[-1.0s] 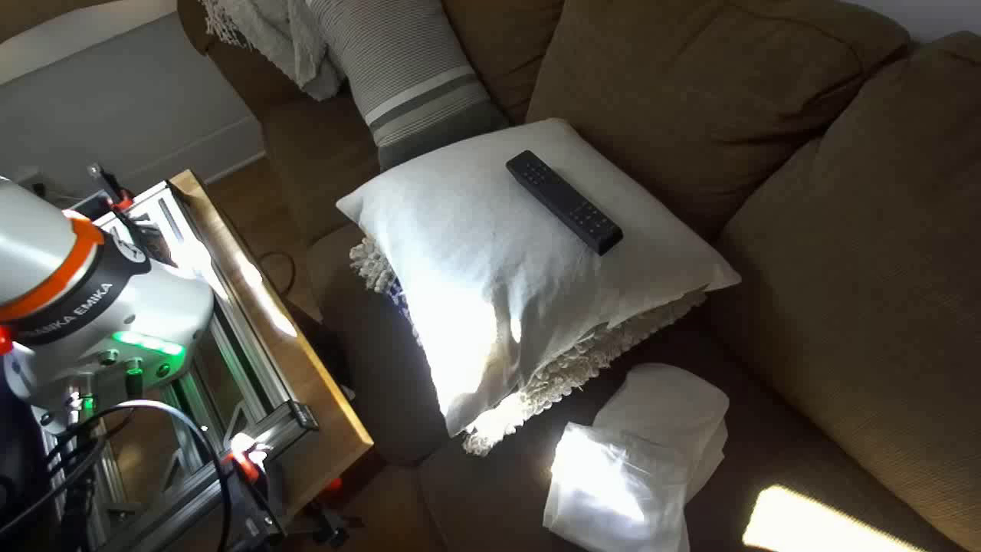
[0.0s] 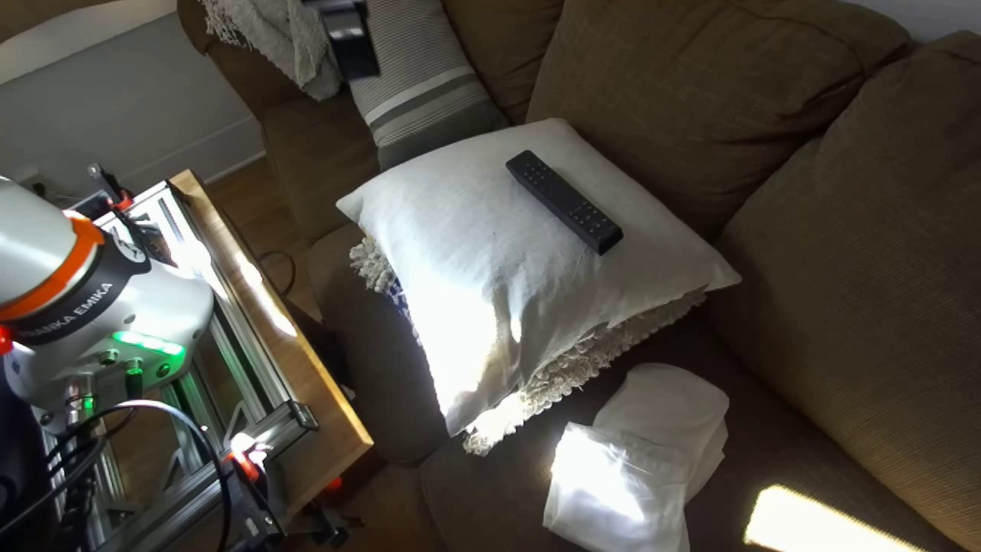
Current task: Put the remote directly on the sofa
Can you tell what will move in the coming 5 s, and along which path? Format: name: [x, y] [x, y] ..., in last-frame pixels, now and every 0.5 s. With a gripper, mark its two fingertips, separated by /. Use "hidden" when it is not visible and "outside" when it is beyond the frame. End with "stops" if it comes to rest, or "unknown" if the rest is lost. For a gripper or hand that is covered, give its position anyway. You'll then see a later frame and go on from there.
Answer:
black remote control: [564, 201] [564, 201] [564, 201] [564, 201] [564, 201] [568, 211] [574, 218] [583, 281] [572, 328] [617, 337] [647, 419]
gripper: [364, 76]/[355, 23] [441, 212]/[445, 157] [450, 183]/[464, 125] [516, 181]/[543, 124] [526, 221]/[566, 177] [546, 225]/[571, 201] [550, 224]/[573, 203] [563, 304]/[585, 276] [555, 348]/[568, 312] [601, 358]/[604, 319] [625, 436]/[611, 395]

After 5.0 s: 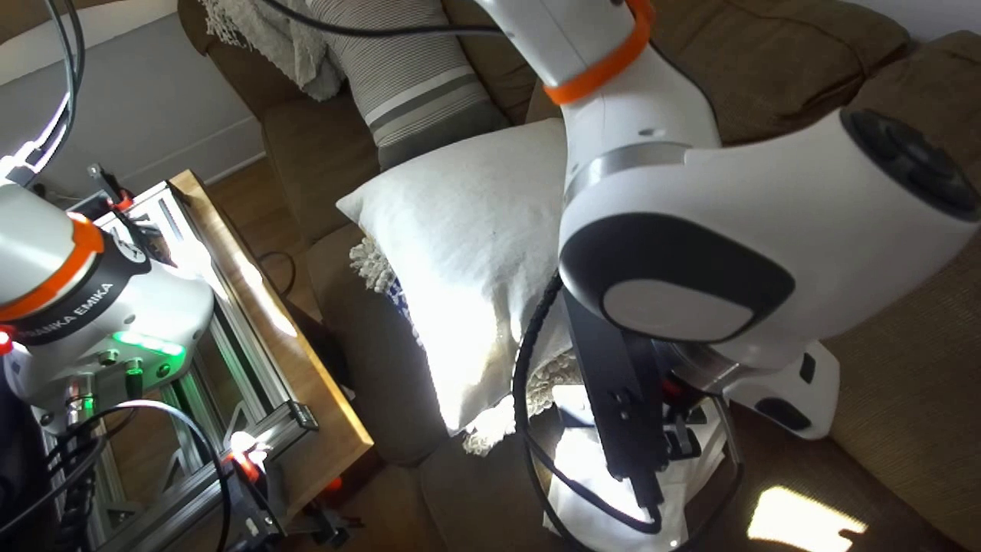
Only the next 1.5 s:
black remote control: [647, 419] [670, 445] [645, 451] [633, 490]
gripper: [625, 436]/[611, 395] [646, 459]/[634, 418] [653, 457]/[639, 421] [623, 491]/[614, 455]

